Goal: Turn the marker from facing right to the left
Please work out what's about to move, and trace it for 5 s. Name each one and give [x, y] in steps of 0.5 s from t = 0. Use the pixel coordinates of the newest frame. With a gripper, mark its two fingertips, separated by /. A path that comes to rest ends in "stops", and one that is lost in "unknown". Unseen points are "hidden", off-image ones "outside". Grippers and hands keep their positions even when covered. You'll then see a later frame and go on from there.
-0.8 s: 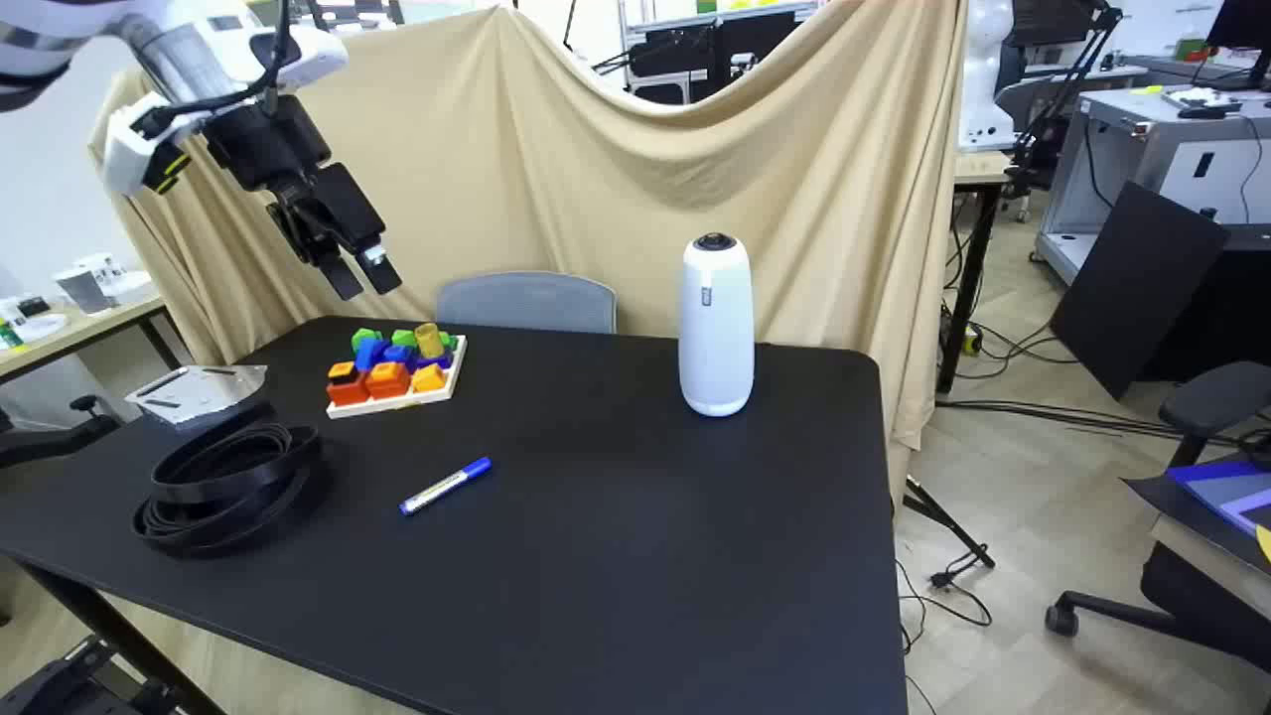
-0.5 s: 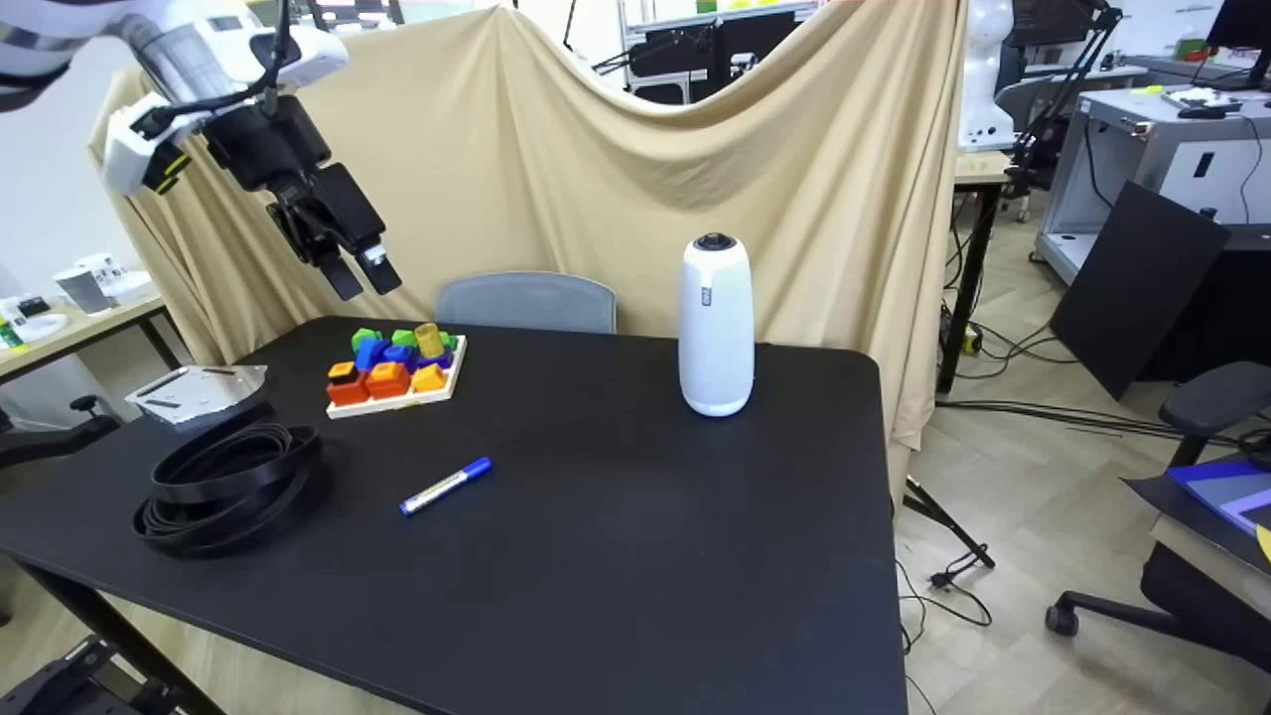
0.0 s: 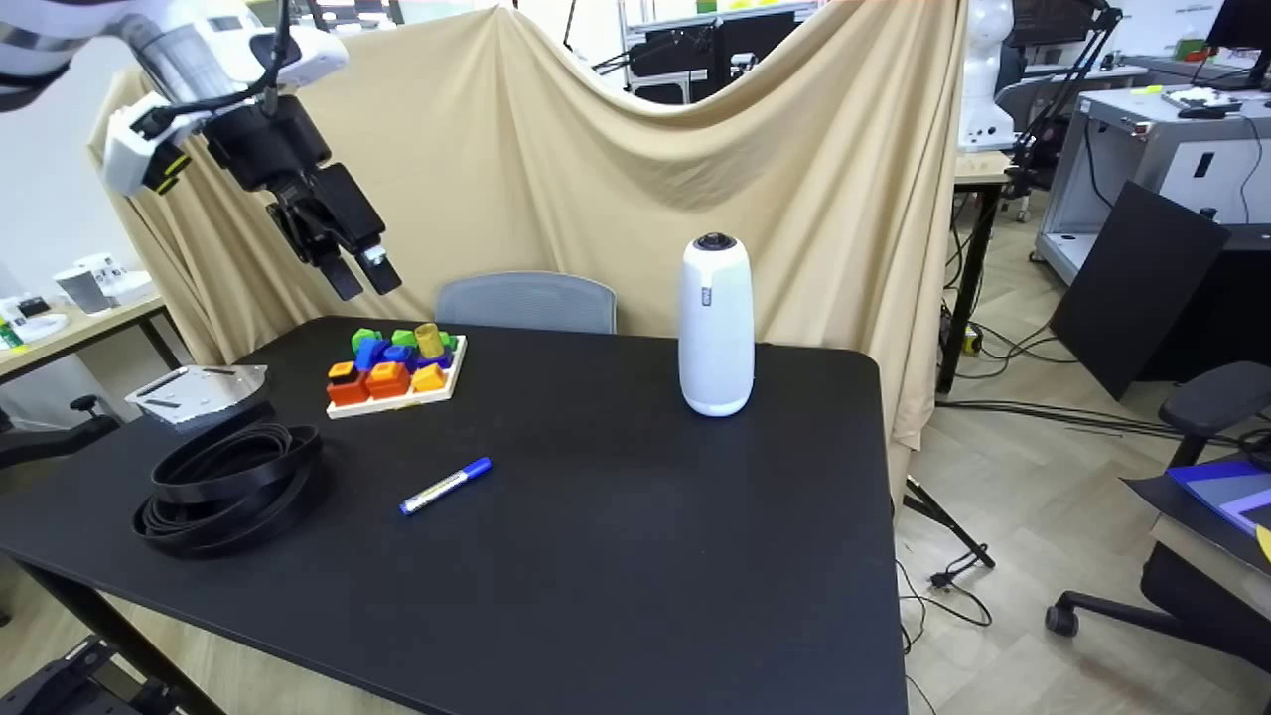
black two-finger gripper: [352, 294]/[389, 288] [374, 311]/[410, 316] [385, 361]/[416, 374] [396, 412]/[421, 431] [407, 430]/[431, 451] [423, 469]/[447, 491] [430, 474]/[448, 492] [437, 480]/[450, 494] [439, 483]/[450, 495] [434, 484]/[448, 495] [429, 487]/[447, 493]

